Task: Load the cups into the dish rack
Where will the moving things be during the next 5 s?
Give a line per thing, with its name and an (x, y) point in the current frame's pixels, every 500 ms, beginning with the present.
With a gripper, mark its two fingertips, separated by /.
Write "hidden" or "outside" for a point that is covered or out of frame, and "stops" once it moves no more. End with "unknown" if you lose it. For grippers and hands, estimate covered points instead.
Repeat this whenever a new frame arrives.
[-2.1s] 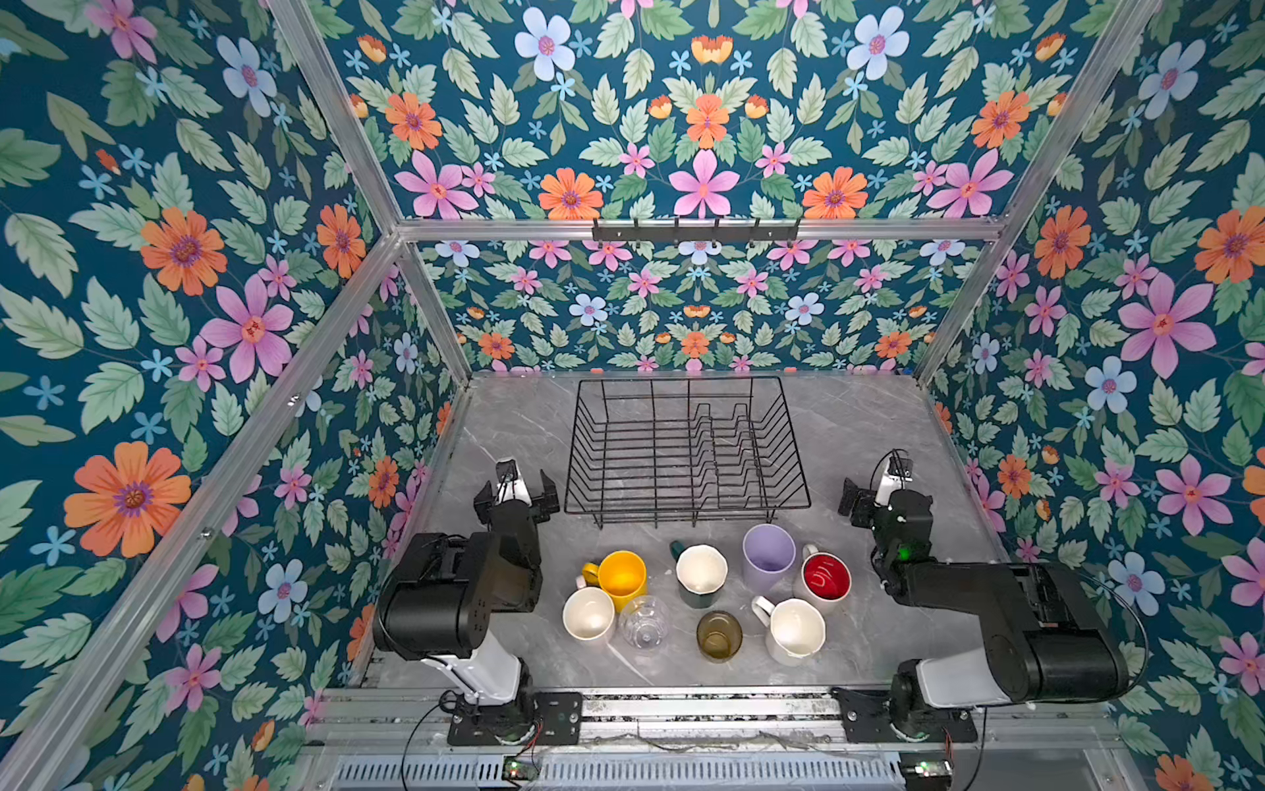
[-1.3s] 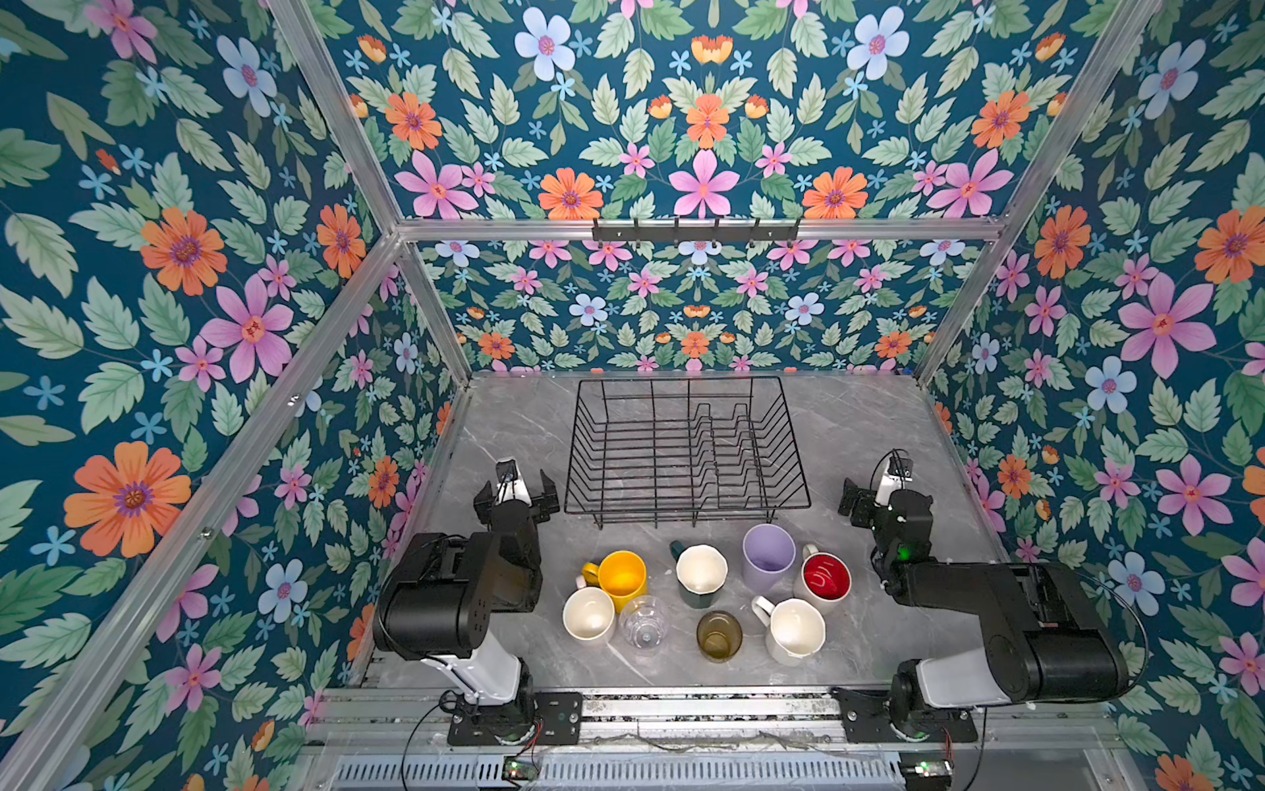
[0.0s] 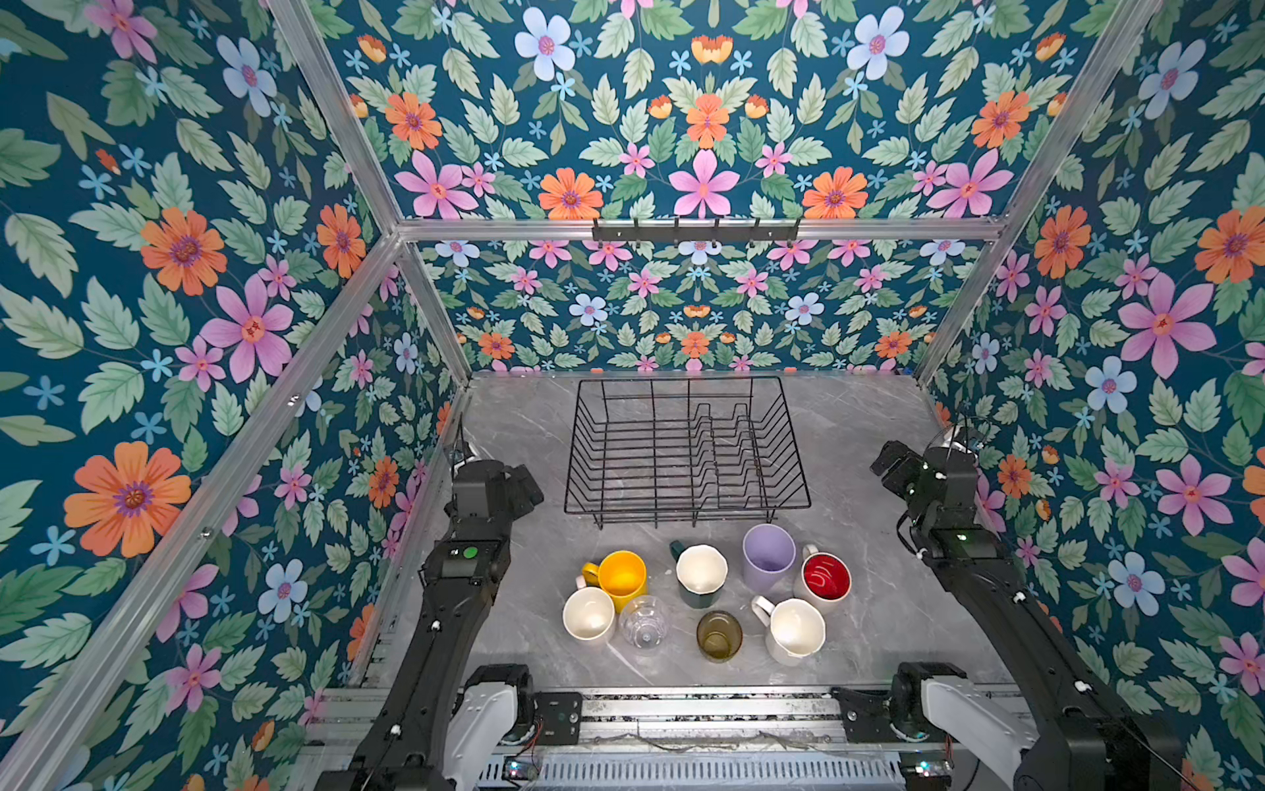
pale pink mug: (589, 613) (589, 613) (589, 613) (589, 613) (588, 614) (590, 608) (577, 578) (588, 517) (643, 467) (664, 445) (673, 455)
robot's left gripper: (479, 498)/(524, 474) (519, 570)/(558, 549) (529, 608)/(563, 591) (544, 616)/(574, 605) (561, 616)/(582, 610) (570, 620)/(572, 620) (556, 584)/(561, 583) (561, 512)/(566, 513) (627, 451)/(631, 453) (650, 436)/(652, 438) (661, 442)/(662, 445)
robot's right gripper: (887, 445)/(931, 475) (869, 446)/(915, 471) (867, 448)/(912, 474) (864, 447)/(910, 472) (863, 447)/(908, 472) (862, 448)/(906, 473) (861, 443)/(905, 468) (852, 433)/(892, 455) (800, 421)/(820, 423) (766, 431)/(768, 420) (735, 449)/(731, 428)

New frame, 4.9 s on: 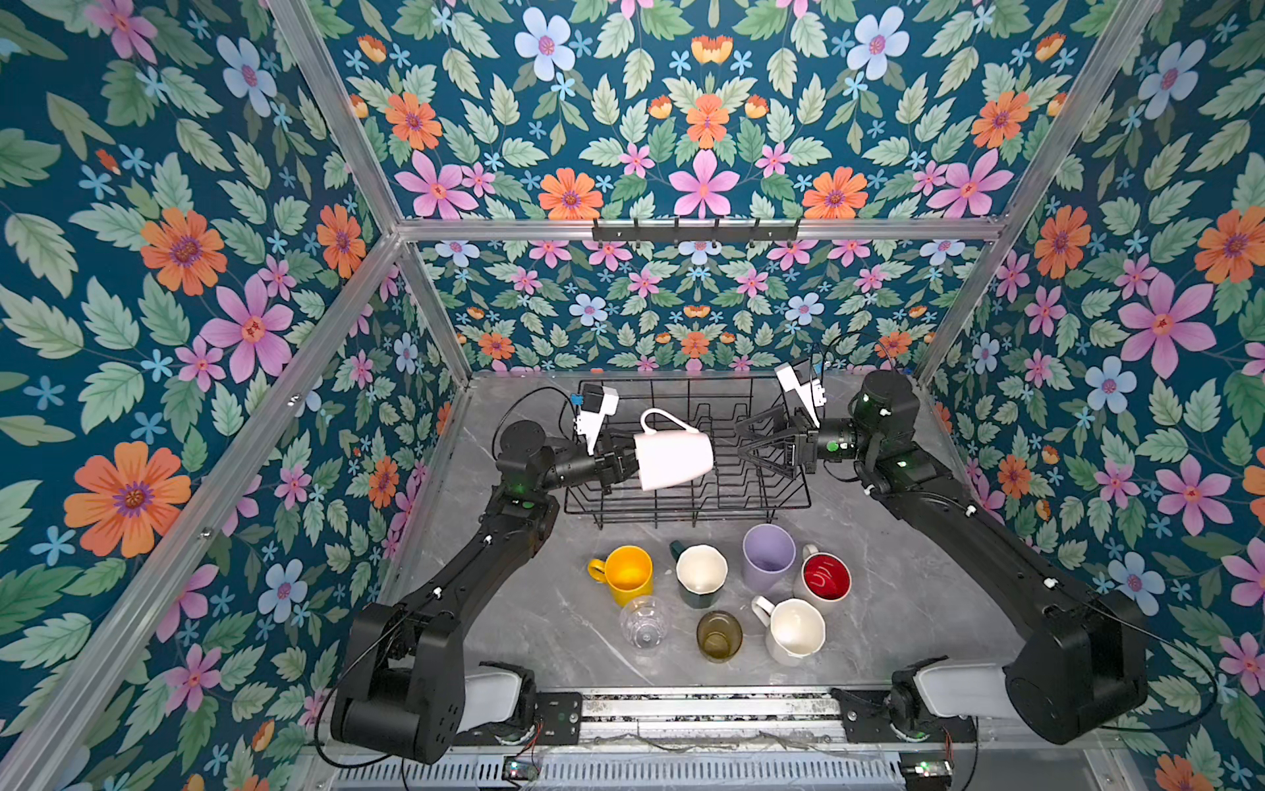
robot's right gripper: (739, 449)/(735, 428) (711, 457)/(704, 434) (690, 464)/(683, 442) (674, 469)/(670, 450) (668, 470)/(665, 453) (664, 470)/(663, 452) (664, 466)/(664, 453) (664, 464)/(667, 445) stops

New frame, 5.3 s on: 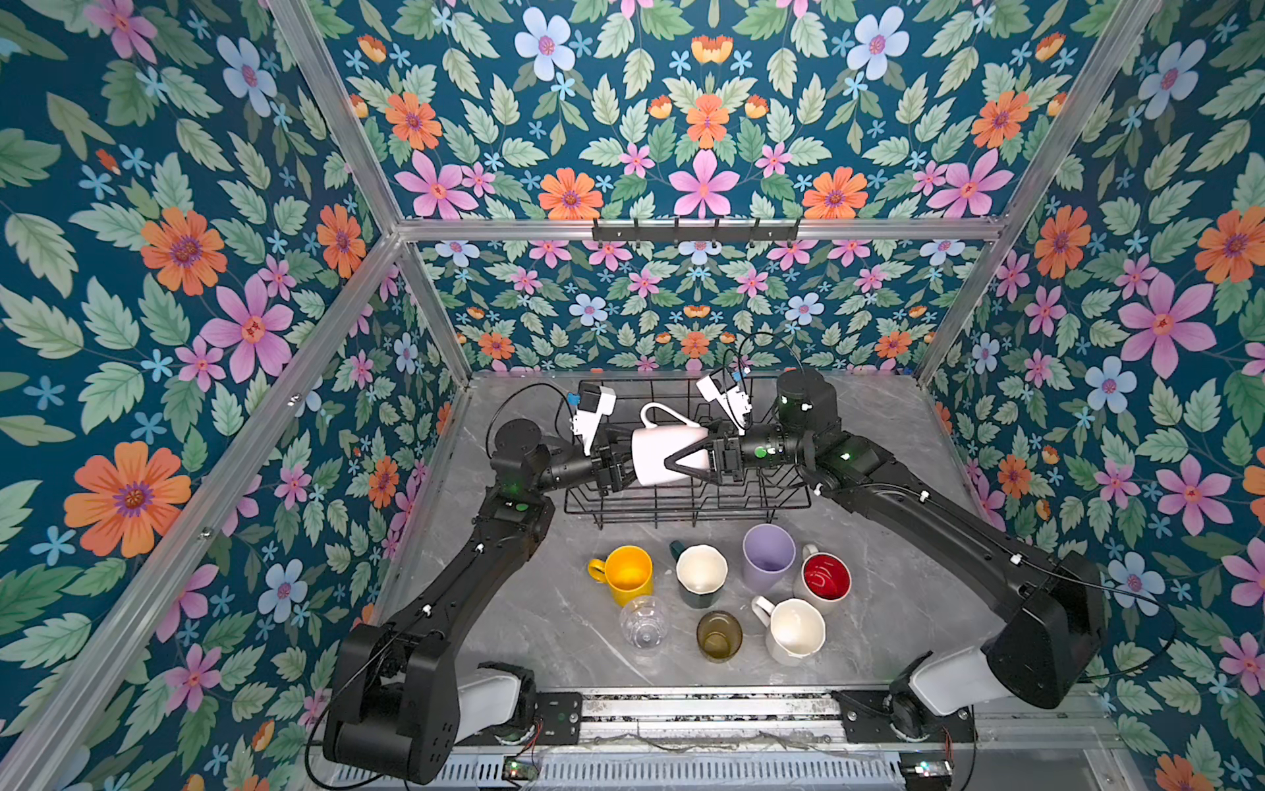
pale pink mug: (670, 451) (677, 446) (698, 437) (741, 416) (757, 415) (765, 416) (755, 409) (753, 411) (750, 413) stops
robot's left gripper: (657, 439)/(663, 453) (651, 433)/(664, 458) (640, 427)/(661, 456) (570, 400)/(616, 408) (506, 417)/(559, 406) stops
robot's right gripper: (668, 458)/(677, 443) (673, 451)/(684, 437) (695, 444)/(710, 433) (736, 419)/(763, 417) (756, 414)/(792, 418) (754, 410)/(792, 416) (743, 400)/(780, 404) (743, 403)/(778, 407) (741, 406)/(776, 410) (735, 412)/(768, 417) (733, 417)/(766, 422)

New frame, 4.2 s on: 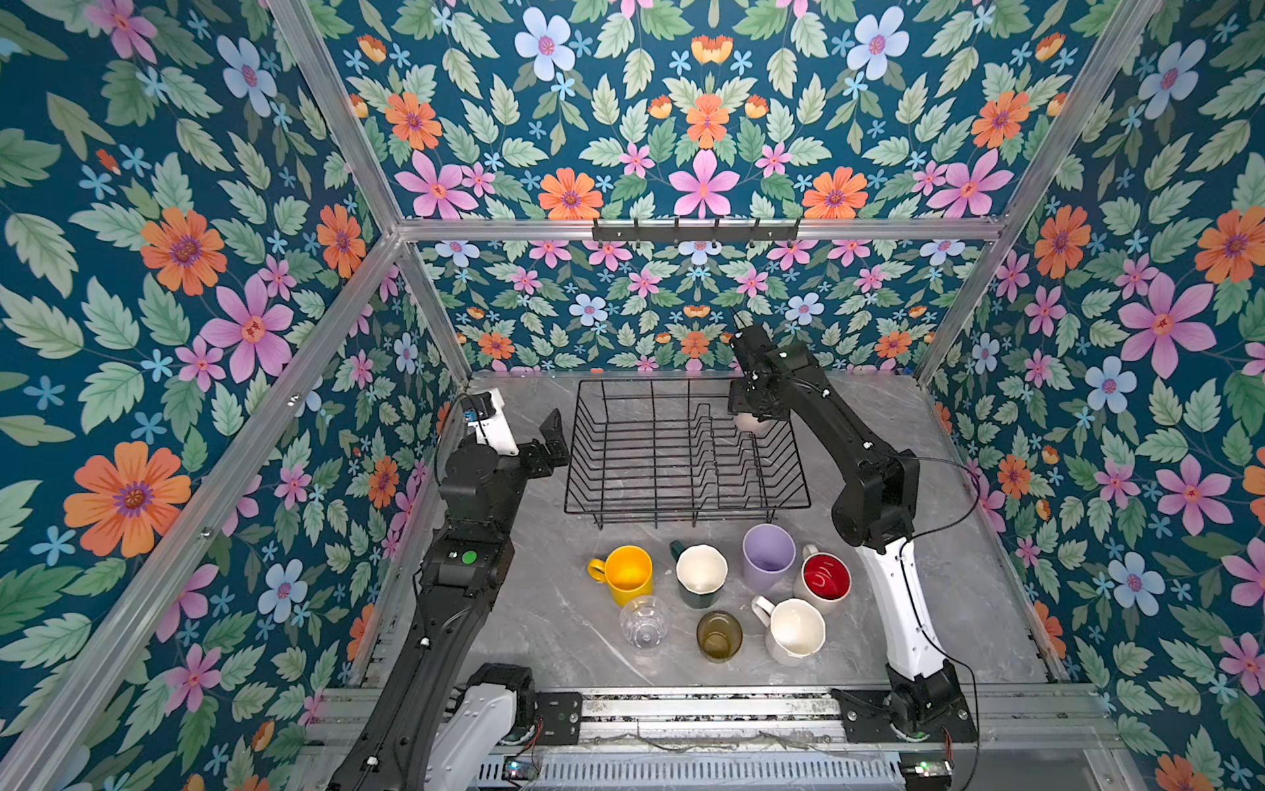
robot's left gripper: (503, 421)/(558, 413) (504, 420)/(559, 412) (506, 422)/(561, 414) (505, 422)/(560, 414) (504, 422)/(558, 414) (503, 423)/(558, 414) (492, 426)/(548, 414) (476, 434)/(533, 418) (458, 447)/(518, 427) (447, 450)/(507, 428) (445, 452)/(505, 429)
robot's right gripper: (740, 408)/(774, 411) (734, 414)/(767, 419) (733, 417)/(766, 422) (732, 417)/(767, 422) (730, 419)/(768, 425) (737, 394)/(778, 400) (723, 423)/(765, 419) (663, 516)/(686, 503) (644, 551)/(663, 540) (641, 557)/(658, 548) (639, 562)/(651, 556)

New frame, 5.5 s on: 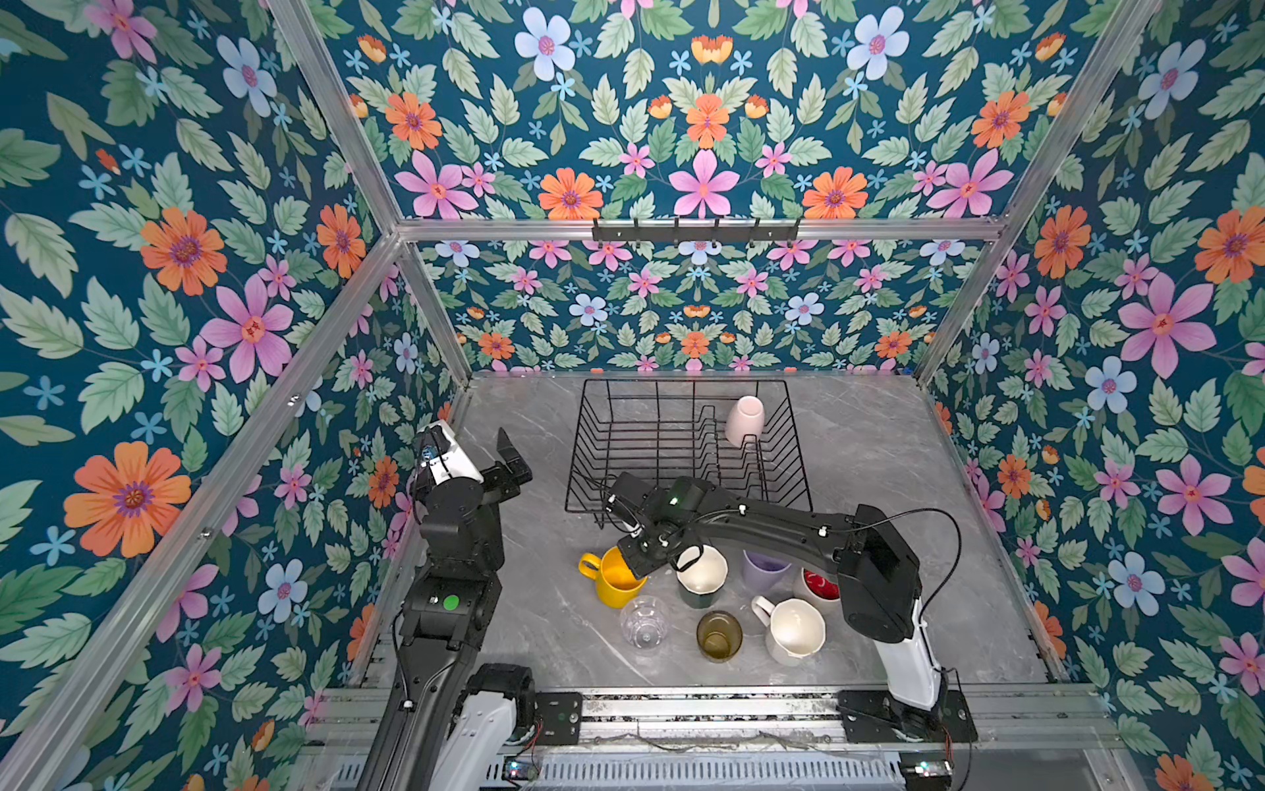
yellow mug: (619, 575) (607, 564) (656, 492) (715, 433) (696, 427) (672, 449) (654, 461) (634, 471) (623, 471) (614, 472) (610, 467)
robot's left gripper: (443, 456)/(503, 432) (434, 455)/(495, 430) (480, 437)/(540, 431) (583, 429)/(620, 466) (612, 434)/(632, 485) (620, 441)/(632, 497) (621, 444)/(632, 502) (623, 446)/(632, 503) (626, 448)/(633, 505) (627, 449)/(632, 502) (625, 446)/(629, 492)
robot's right gripper: (640, 561)/(643, 559) (630, 547)/(633, 546) (684, 487)/(687, 487) (739, 439)/(740, 440) (718, 428)/(719, 428) (694, 443)/(695, 443) (673, 452)/(673, 451) (653, 460)/(654, 460) (642, 461)/(642, 461) (634, 463)/(634, 462) (630, 458)/(630, 458)

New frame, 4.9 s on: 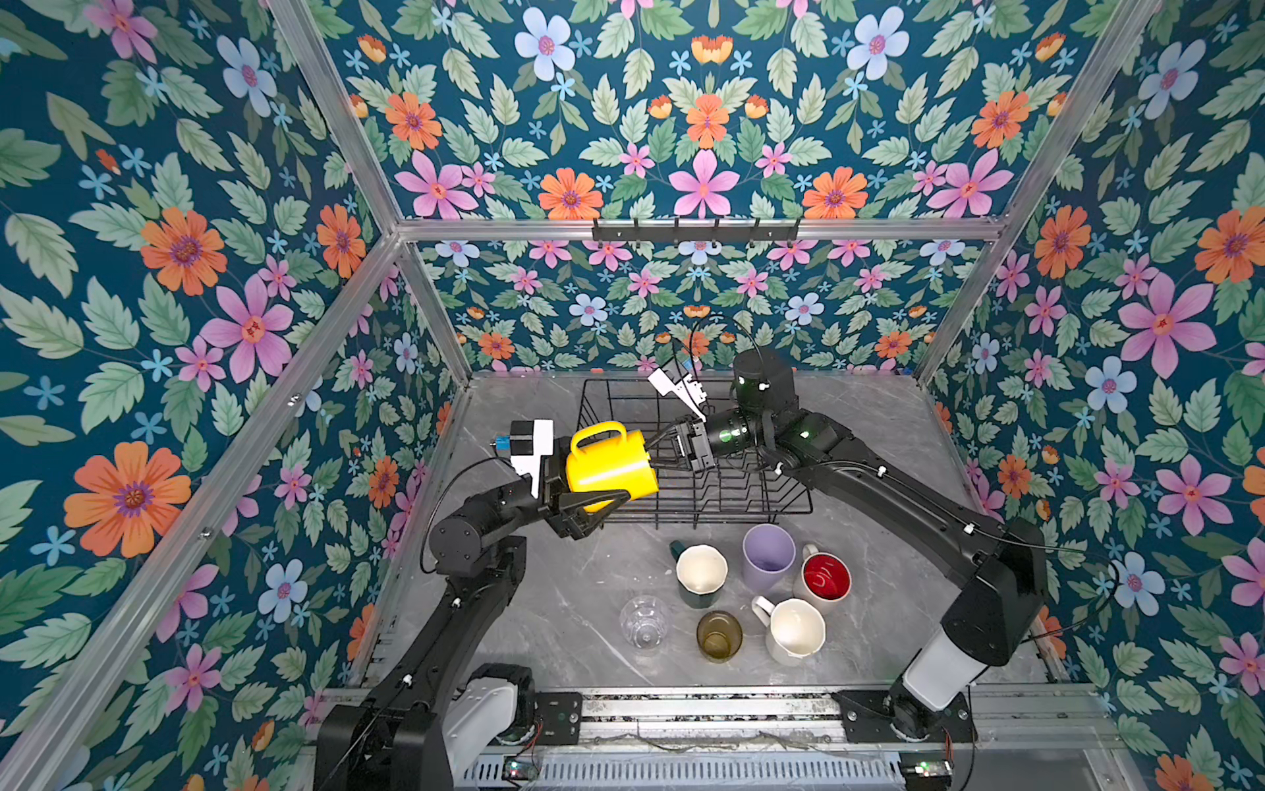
yellow mug: (609, 467) (613, 469) (617, 409) (674, 386) (682, 382) (698, 392) (703, 400) (708, 409) (714, 417) stops
robot's left gripper: (626, 449)/(630, 492) (626, 448)/(630, 497) (619, 397)/(641, 422) (659, 385)/(693, 396) (669, 389)/(703, 404) (684, 396)/(716, 414) (688, 408)/(718, 427) (693, 414)/(721, 434) stops
robot's right gripper: (630, 459)/(630, 459) (646, 449)/(646, 446) (737, 419)/(758, 424) (776, 429)/(813, 437) (783, 446)/(822, 453) (780, 457)/(816, 463) (774, 459)/(808, 466) stops

